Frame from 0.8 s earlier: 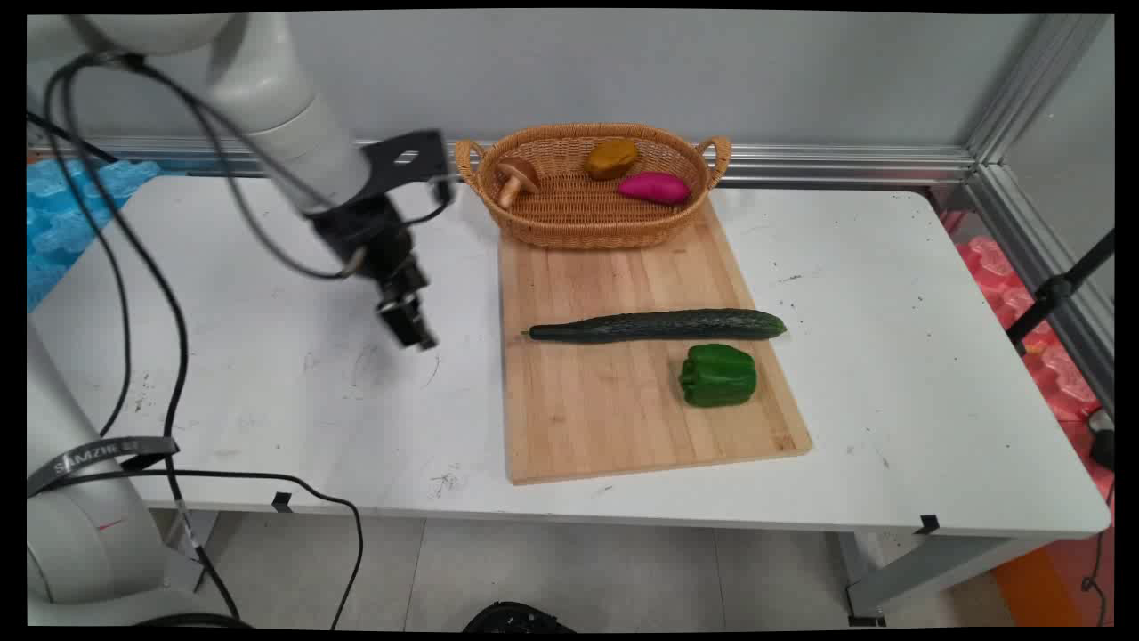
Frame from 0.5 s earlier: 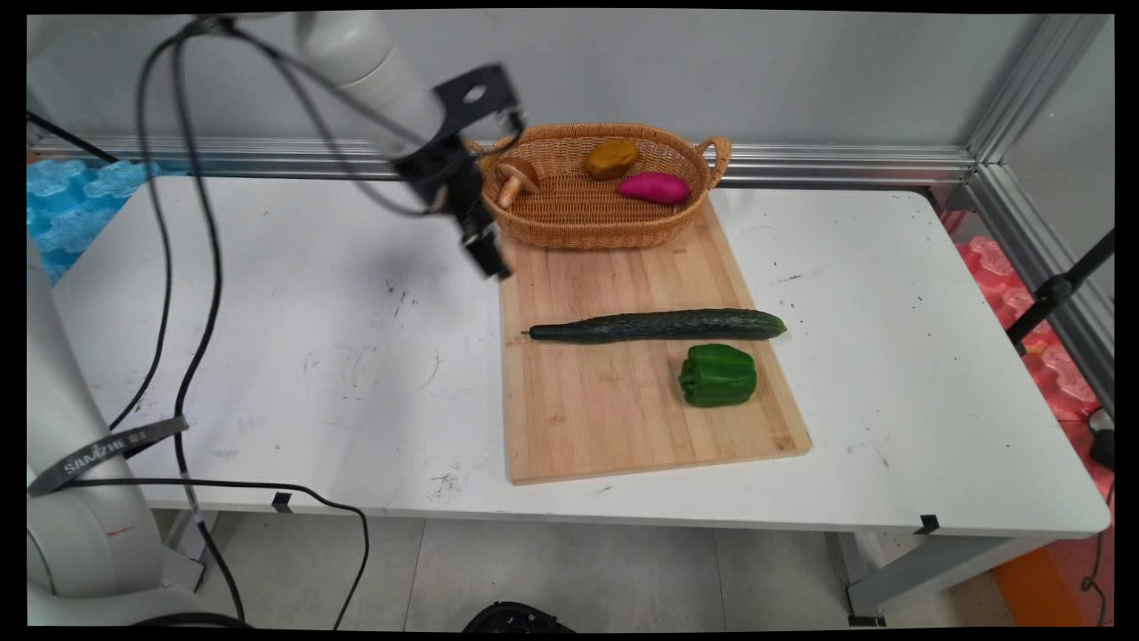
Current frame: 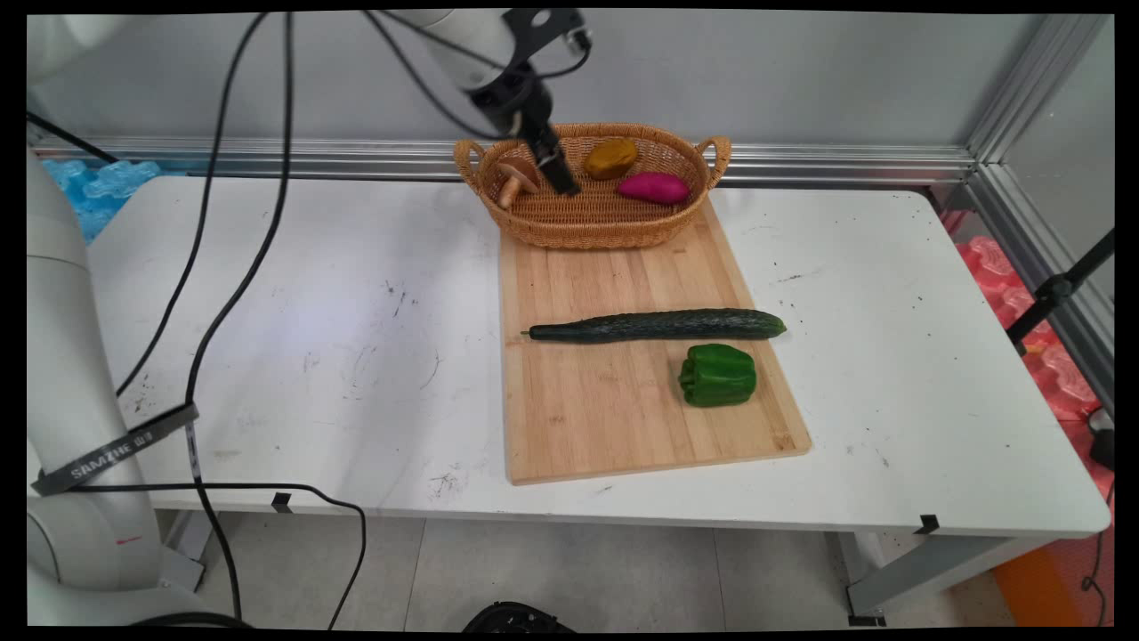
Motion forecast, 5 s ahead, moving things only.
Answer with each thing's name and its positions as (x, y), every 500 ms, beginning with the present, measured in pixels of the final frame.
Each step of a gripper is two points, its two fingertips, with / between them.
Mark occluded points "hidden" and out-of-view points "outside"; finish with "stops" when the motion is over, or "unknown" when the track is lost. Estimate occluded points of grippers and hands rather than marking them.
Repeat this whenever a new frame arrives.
yellow-brown potato: (612, 158) (612, 158) (612, 158) (612, 158) (612, 158) (614, 161) (618, 162) (624, 152) (646, 150) (669, 181) (661, 242)
robot gripper: (571, 194)/(562, 157) (601, 162)/(596, 132) (605, 158)/(602, 130) (600, 168)/(600, 136) (605, 174)/(603, 142) (608, 179)/(607, 148) (613, 182)/(610, 153) (619, 173)/(614, 145) (643, 172)/(636, 142) (669, 203)/(659, 170) (660, 265)/(653, 229)

